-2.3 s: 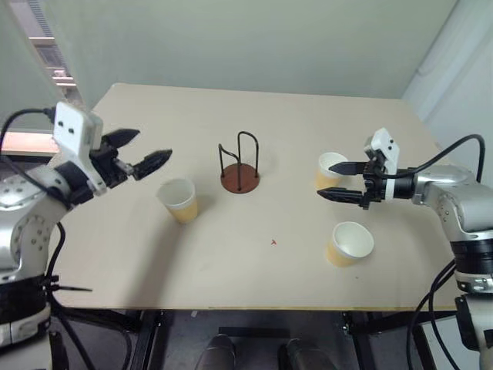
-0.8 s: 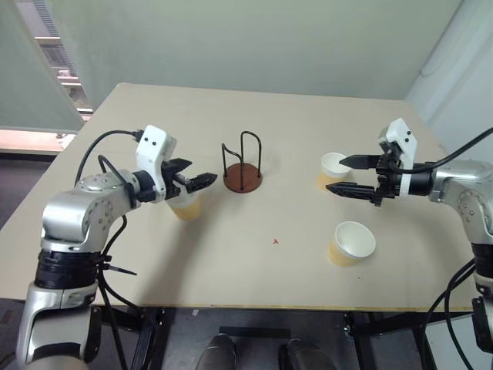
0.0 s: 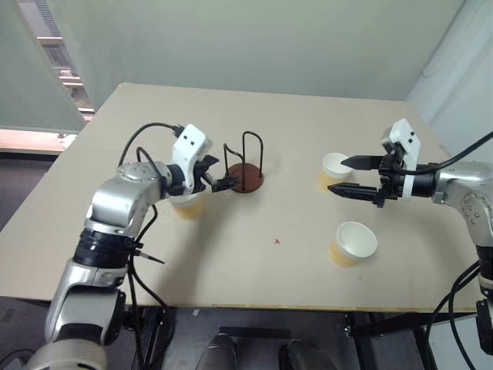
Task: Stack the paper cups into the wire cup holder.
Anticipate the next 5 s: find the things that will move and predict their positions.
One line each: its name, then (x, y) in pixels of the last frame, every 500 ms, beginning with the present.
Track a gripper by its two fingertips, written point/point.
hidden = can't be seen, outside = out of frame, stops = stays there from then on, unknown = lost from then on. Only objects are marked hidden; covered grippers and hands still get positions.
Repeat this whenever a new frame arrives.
wire cup holder with wooden base: (244, 166) (246, 166) (248, 166) (248, 169) (273, 188) (296, 222) (299, 230) (296, 230) (293, 229) stops
yellow and white paper cup: (354, 244) (356, 246) (360, 247) (361, 247) (364, 248) (365, 248) (365, 247) (364, 247) (361, 246) stops
left gripper: (220, 160)/(240, 180) (232, 158)/(253, 175) (246, 157)/(269, 172) (255, 161)/(264, 166) (282, 181)/(284, 184) (303, 218)/(304, 222) (298, 218)/(300, 239) (280, 198)/(282, 233) (251, 157)/(259, 193) (241, 157)/(252, 192) (231, 156)/(244, 191)
right gripper: (340, 163)/(327, 187) (343, 158)/(331, 184) (346, 161)/(333, 186) (347, 163)/(334, 188) (366, 169)/(351, 194) (373, 173)/(358, 199) (369, 171)/(354, 198) (365, 165)/(351, 192) (358, 153)/(345, 181) (352, 161)/(342, 181) (345, 169)/(338, 181)

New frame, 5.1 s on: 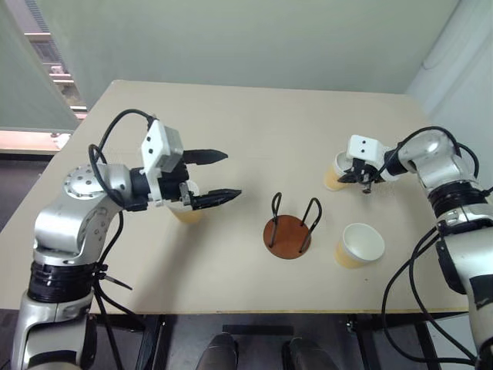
yellow and white paper cup: (340, 171) (325, 166) (309, 182) (290, 210) (285, 217) (284, 217) (284, 217) (283, 217) (283, 217) (287, 217) (289, 217)
yellow and white paper cup: (184, 201) (183, 200) (182, 199) (182, 199) (181, 199) (181, 199) (181, 199) (180, 199) (190, 191) (219, 182) (255, 183)
yellow and white paper cup: (360, 246) (358, 244) (356, 242) (356, 241) (355, 241) (354, 240) (353, 240) (352, 240) (352, 239) (355, 240) (358, 240)
left gripper: (229, 156)/(242, 191) (236, 169)/(244, 205) (238, 171)/(245, 207) (234, 170)/(242, 207) (215, 169)/(220, 210) (187, 173)/(189, 214) (175, 183)/(178, 225) (180, 193)/(182, 219) (191, 192)/(197, 207) (216, 184)/(225, 197) (253, 185)/(261, 199)
right gripper: (344, 171)/(337, 181) (338, 170)/(326, 185) (320, 187)/(312, 201) (300, 192)/(307, 217) (311, 151)/(312, 177) (319, 130)/(317, 154) (321, 146)/(322, 170) (329, 164)/(332, 192) (340, 179)/(347, 208) (356, 184)/(363, 214) (364, 171)/(371, 203)

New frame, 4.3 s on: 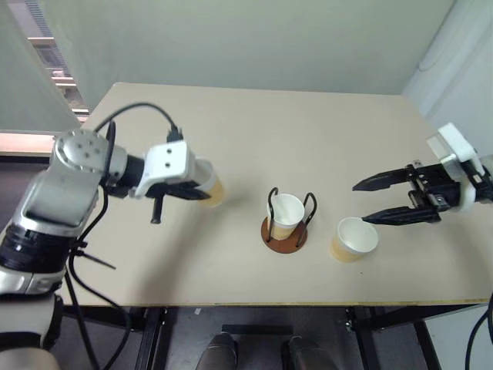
yellow and white paper cup: (204, 182) (241, 183) (277, 184) (297, 191) (298, 201) (299, 210) (296, 212) (295, 212) (295, 212) (292, 212) (288, 211)
yellow and white paper cup: (354, 240) (357, 240) (359, 240) (361, 241) (361, 241) (362, 241) (361, 241) (360, 240) (360, 240) (352, 209) (341, 170)
left gripper: (202, 184)/(211, 197) (238, 185)/(247, 198) (275, 185)/(282, 200) (299, 190)/(303, 207) (313, 190)/(305, 217) (327, 190)/(307, 227) (291, 159)/(283, 199) (252, 138)/(254, 179) (224, 146)/(230, 186) (230, 147)/(233, 190) (238, 147)/(238, 192)
right gripper: (352, 189)/(360, 219) (361, 176)/(368, 207) (370, 164)/(375, 196) (375, 156)/(380, 188) (376, 154)/(380, 185) (377, 153)/(380, 183) (377, 182)/(376, 209) (372, 211)/(370, 241) (361, 230)/(363, 272) (355, 208)/(350, 240) (352, 172)/(339, 194)

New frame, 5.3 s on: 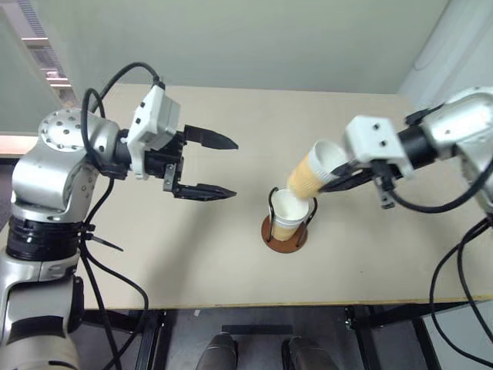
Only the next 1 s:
yellow and white paper cup: (317, 170) (304, 188) (292, 206)
left gripper: (239, 148)/(237, 193) (233, 146)/(232, 191) (226, 144)/(227, 188)
right gripper: (330, 173)/(318, 190) (310, 182)/(312, 209) (289, 190)/(306, 227)

